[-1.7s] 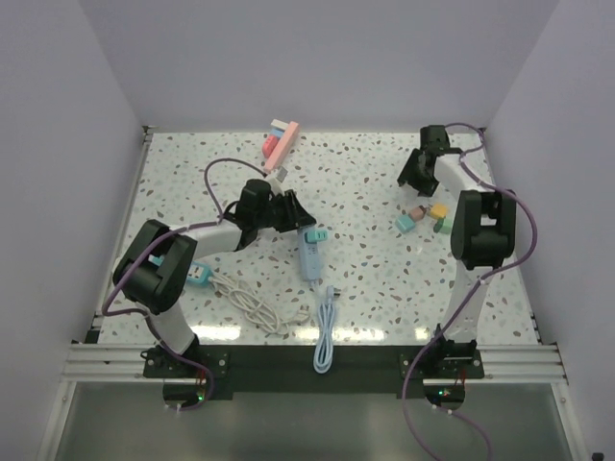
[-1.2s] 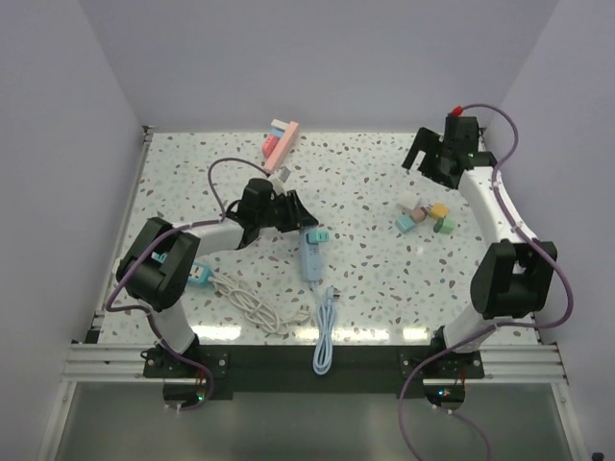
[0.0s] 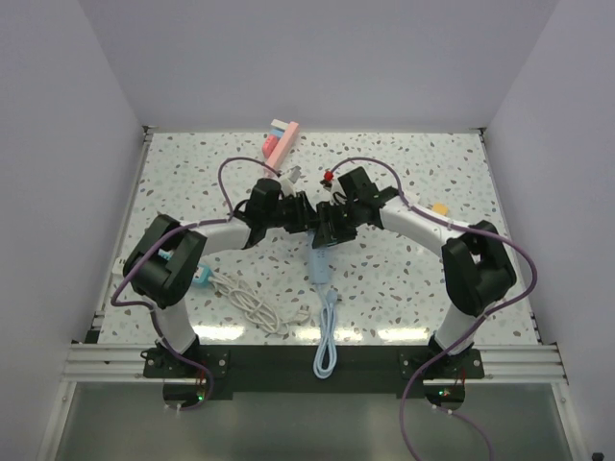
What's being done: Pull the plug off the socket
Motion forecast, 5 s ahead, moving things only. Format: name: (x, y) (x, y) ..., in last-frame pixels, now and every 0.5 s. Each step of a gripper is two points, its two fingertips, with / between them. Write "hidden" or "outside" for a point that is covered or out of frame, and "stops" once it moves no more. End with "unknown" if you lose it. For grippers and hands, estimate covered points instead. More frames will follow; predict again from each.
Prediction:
light blue power strip: (318, 253) (317, 253) (315, 253) (244, 237) (189, 244) (190, 249) (191, 250) (192, 251) (199, 251) (210, 252) (210, 252)
pink power strip: (282, 148) (282, 148) (282, 148) (282, 148) (282, 148) (282, 148) (282, 148) (281, 148) (290, 155) (319, 186) (335, 223)
pink plug: (269, 145) (269, 145) (269, 145) (269, 145) (269, 145) (269, 145) (269, 145) (268, 145) (280, 153) (312, 189) (326, 225)
blue plug: (277, 133) (277, 133) (277, 133) (277, 133) (277, 133) (277, 133) (277, 133) (276, 133) (281, 143) (304, 178) (323, 208)
flat white plug: (280, 125) (280, 125) (280, 125) (280, 125) (280, 125) (280, 125) (280, 125) (280, 125) (282, 136) (299, 170) (324, 199)
robot's left gripper: (320, 225)/(326, 224) (335, 220)/(340, 220) (317, 226)/(324, 225) (207, 186)/(215, 183) (166, 229)/(173, 223) (160, 246)/(182, 224) (188, 227)/(208, 211) (193, 239)/(214, 224) (196, 240)/(216, 225) (210, 238)/(228, 223) (216, 235)/(234, 220)
robot's right gripper: (315, 245)/(326, 244) (338, 238)/(349, 237) (374, 208)/(387, 209) (411, 191)/(423, 198) (412, 190)/(426, 198) (403, 161)/(430, 176) (278, 195)/(306, 199) (241, 197)/(264, 212) (275, 212)/(278, 215) (345, 248)/(350, 249) (342, 274)/(367, 271)

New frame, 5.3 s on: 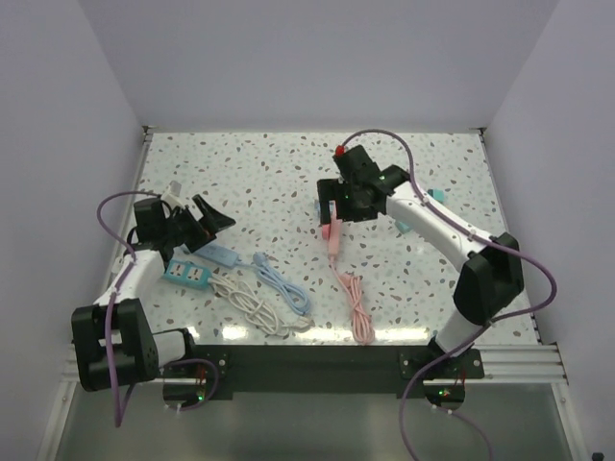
pink power strip: (334, 224) (333, 224) (331, 224) (328, 223) (327, 223) (327, 223) (327, 223) (326, 223) (323, 226) (314, 227) (311, 224)
pink plug: (326, 227) (325, 229) (320, 236) (317, 217) (350, 182) (402, 191) (404, 188) hidden (405, 187) stops
blue plug: (322, 208) hidden (316, 210) (314, 212) (313, 212) (313, 212) (313, 212) (313, 212) (310, 212) (307, 208) (309, 205)
robot's left gripper: (216, 236)/(234, 221) (217, 241)/(235, 226) (219, 244)/(236, 229) (229, 246)/(247, 233) (229, 246)/(247, 234) (229, 246)/(247, 234) (228, 248)/(247, 235) (228, 247)/(247, 235) (239, 241)/(258, 231) (260, 235)/(276, 226) (291, 238)/(304, 227)
robot's right gripper: (323, 223)/(353, 220) (317, 231)/(338, 228) (315, 230)/(320, 230) (319, 219)/(321, 221) (368, 160)/(372, 162) (400, 188)/(407, 190) (378, 175)/(409, 180) (322, 223)/(351, 217) (316, 234)/(328, 232) (307, 230)/(310, 235) (306, 225)/(306, 232)

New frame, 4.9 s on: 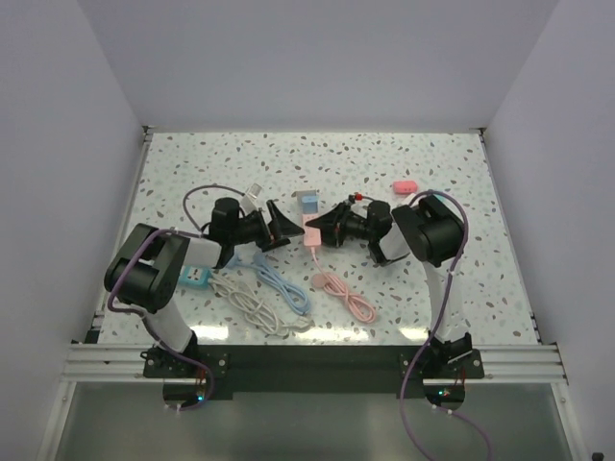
pink power strip: (311, 223) (310, 231) (304, 233) (303, 233) (305, 233) (311, 229) (299, 223) (298, 218) (296, 218) (291, 225) (286, 229)
blue plug: (309, 204) (305, 215) hidden (289, 223) (291, 224) (297, 214) (290, 199) (289, 193) (291, 191) (291, 198) (295, 206)
flat white plug: (307, 196) (302, 207) hidden (287, 216) (288, 217) (291, 205) (284, 190) (282, 182) (285, 178) (290, 182) (295, 193)
robot's left gripper: (290, 240)/(303, 230) (297, 233)/(309, 220) (291, 240)/(306, 227) (267, 218)/(287, 207) (248, 234)/(269, 220) (263, 238)/(282, 228) (287, 228)/(300, 219) (289, 221)/(295, 207) (297, 211)/(300, 203) (296, 215)/(297, 210) (288, 218)/(294, 215)
robot's right gripper: (306, 225)/(306, 231) (305, 232)/(310, 243) (317, 240)/(339, 248) (313, 232)/(342, 226) (297, 245)/(319, 237) (304, 241)/(312, 242) (296, 224)/(299, 229) (295, 219)/(296, 224) (292, 222)/(294, 228) (290, 222)/(300, 237) (321, 207)/(350, 205)

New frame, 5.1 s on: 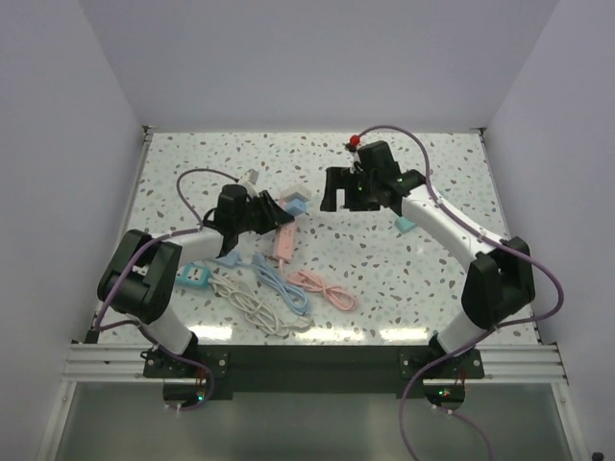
pink power strip: (285, 230) (287, 232) (290, 232) (291, 232) (291, 232) (296, 236) (299, 236) (284, 234) (288, 235) stops
blue plug: (296, 207) (299, 213) (302, 213) (304, 215) (302, 217) (308, 221) (314, 220) (297, 217) (301, 219) stops
flat white plug: (296, 195) (299, 201) (301, 202) (304, 205) hidden (307, 206) hidden (294, 205) (302, 208) hidden hidden
robot's left gripper: (287, 221)/(293, 218) (290, 226)/(297, 224) (293, 225)/(300, 223) (294, 225)/(301, 222) (292, 227)/(299, 224) (297, 230)/(303, 228) (304, 228)/(310, 227) (284, 229)/(290, 226) (289, 232)/(296, 229) (290, 231)/(297, 229) (294, 229)/(300, 226)
robot's right gripper: (322, 209)/(351, 208) (306, 214)/(326, 221) (297, 217)/(316, 225) (299, 208)/(316, 216) (296, 210)/(306, 217) (307, 214)/(317, 222) (313, 214)/(324, 222) (318, 200)/(341, 216) (302, 199)/(323, 216) (294, 208)/(307, 218) (302, 205)/(315, 216)

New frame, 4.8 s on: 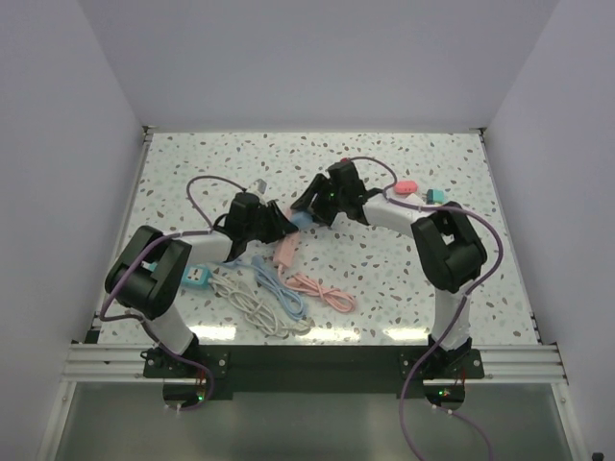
pink power strip: (289, 235) (294, 228) (295, 223) (292, 216) (289, 218) (289, 220) (290, 222) (291, 223) (301, 223) (289, 217) (245, 207)
blue plug: (303, 220) (306, 212) (307, 207) (304, 199) (302, 201) (302, 204) (304, 206) (305, 208) (316, 210) (351, 196) (394, 189)
robot's left gripper: (289, 231)/(296, 228) (303, 222)/(309, 220) (295, 221)/(302, 218) (293, 209)/(300, 206) (289, 213)/(296, 211) (289, 216)/(296, 214) (291, 217)/(299, 215) (293, 217)/(301, 215) (297, 218)/(305, 216) (288, 224)/(296, 221) (235, 191)/(243, 186)
robot's right gripper: (294, 207)/(308, 217) (313, 199)/(326, 210) (323, 194)/(338, 204) (378, 185)/(393, 196) (388, 182)/(408, 199) (374, 175)/(398, 194) (307, 202)/(331, 217) (296, 206)/(312, 217) (304, 206)/(314, 214) (329, 191)/(338, 201) (391, 184)/(399, 194)

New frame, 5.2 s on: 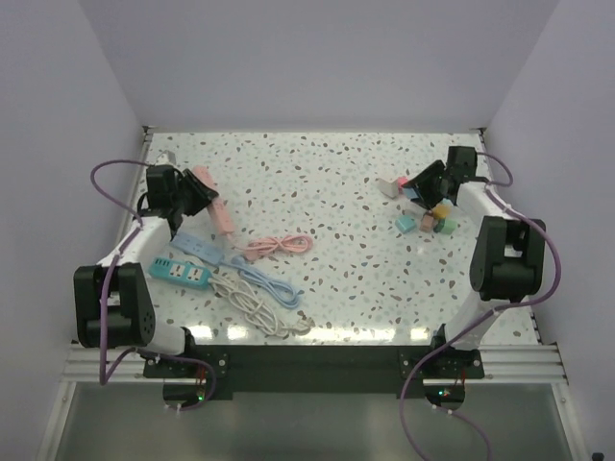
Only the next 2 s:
pink power strip: (212, 201) (204, 214) (202, 217) (200, 221) (200, 222)
blue plug: (412, 192) (424, 180) (426, 185) (422, 184) hidden
robot's left gripper: (209, 199)/(216, 193) (195, 215)/(201, 209) (197, 217)/(203, 211) (186, 221)/(207, 202) (192, 204)/(214, 190)
robot's right gripper: (404, 187)/(412, 198) (421, 170)/(427, 182) (415, 170)/(429, 193) (421, 137)/(437, 161) (396, 178)/(420, 192)

